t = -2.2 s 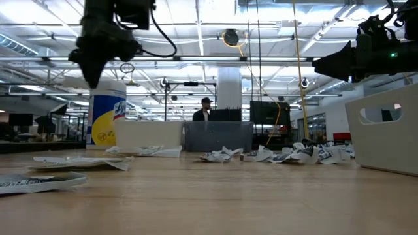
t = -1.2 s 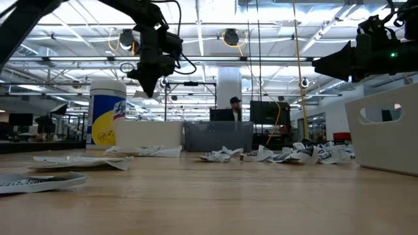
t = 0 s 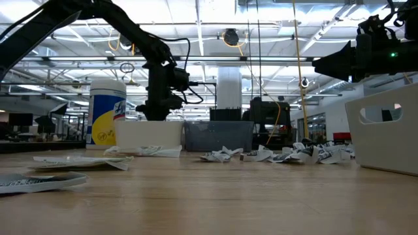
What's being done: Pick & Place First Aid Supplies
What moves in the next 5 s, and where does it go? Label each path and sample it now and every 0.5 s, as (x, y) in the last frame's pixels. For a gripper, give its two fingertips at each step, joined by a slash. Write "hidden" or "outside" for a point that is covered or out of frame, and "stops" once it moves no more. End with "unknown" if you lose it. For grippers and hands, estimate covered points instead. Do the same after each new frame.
white bandage packet: (140, 151) (140, 151) (140, 151) (140, 151) (140, 151) (140, 151) (140, 151) (140, 151) (140, 151) (140, 151) (137, 142)
robot's left gripper: (156, 135)/(157, 135) (152, 135)/(160, 135) (154, 116)/(161, 114) (148, 99)/(156, 97) (142, 94)/(151, 90) (134, 90)/(143, 86) (131, 109)/(141, 104) (126, 133)/(135, 131) (121, 152)/(127, 154) (123, 153)/(125, 153) (124, 137)/(124, 137)

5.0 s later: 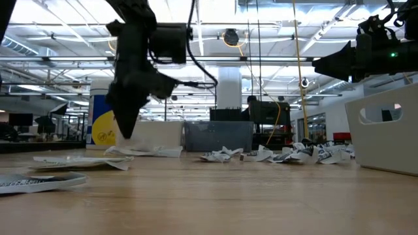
white bandage packet: (137, 142) (116, 114) (121, 110) (132, 109) (151, 115) (155, 117) hidden hidden hidden hidden hidden
robot's left gripper: (124, 137)/(124, 137) (100, 107)/(101, 107) (99, 102)/(99, 102) (122, 104)/(122, 104) (144, 110)/(144, 110) (150, 119)/(150, 119) (154, 133)/(154, 133) (154, 134)/(158, 133) (153, 132)/(160, 130) (155, 115)/(162, 112) (156, 108)/(157, 104)

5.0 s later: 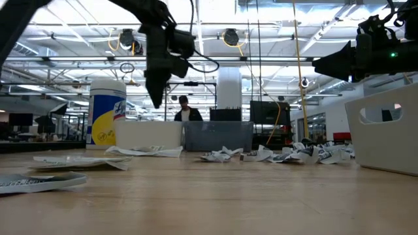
white bandage packet: (126, 151) (126, 151) (126, 151) (126, 152) (126, 152) (126, 153) (122, 147) (109, 117) (117, 93) (131, 91) (149, 101)
robot's left gripper: (156, 108)/(157, 104) (128, 111)/(125, 107) (117, 117)/(112, 114) (118, 138)/(113, 136) (118, 157)/(112, 159) (119, 158)/(116, 159) (109, 155)/(109, 155) (93, 120)/(93, 120) (105, 89)/(105, 89) (121, 94)/(121, 94) (145, 104)/(145, 104)

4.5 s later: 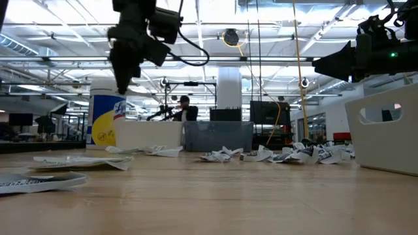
white bandage packet: (131, 91) (149, 101) (158, 107) (159, 117) hidden hidden hidden hidden hidden hidden hidden
robot's left gripper: (121, 94)/(121, 94) (145, 104)/(145, 104) (154, 107)/(154, 107) (155, 129)/(155, 129) (155, 136)/(156, 136) (154, 137)/(159, 136) (154, 134)/(159, 133) (161, 110)/(156, 108) (152, 109)/(141, 108) (141, 112)/(125, 110) (138, 122)/(124, 121)

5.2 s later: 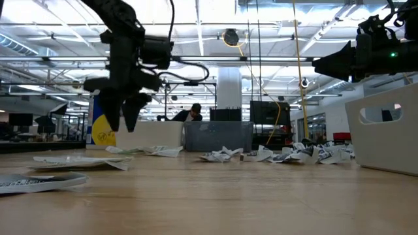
greenish-white bandage packet: (122, 150) (123, 151) (123, 149) (119, 143) (105, 116) (108, 93) (120, 93) (144, 96) (158, 106) hidden hidden
robot's left gripper: (130, 133)/(115, 132) (125, 152)/(110, 154) (118, 154)/(112, 155) (102, 153)/(102, 153) (88, 123)/(87, 123) (95, 95)/(95, 95) (114, 101)/(114, 101) (138, 101)/(138, 101) (150, 104)/(150, 104) (148, 129)/(148, 129) (152, 132)/(152, 131)

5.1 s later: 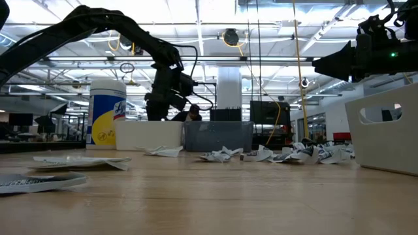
small white bandage packet: (151, 149) (151, 149) (151, 149) (151, 149) (151, 149) (151, 149) (151, 150) (151, 150) (152, 150) (153, 149) (149, 133)
robot's left gripper: (152, 132)/(151, 131) (153, 133)/(151, 130) (150, 120)/(157, 119) (148, 107)/(161, 106) (150, 106)/(163, 105) (139, 105)/(151, 104) (141, 126)/(152, 126) (144, 146)/(156, 148) (145, 150)/(154, 151) (149, 150)/(150, 151) (150, 137)/(150, 137)

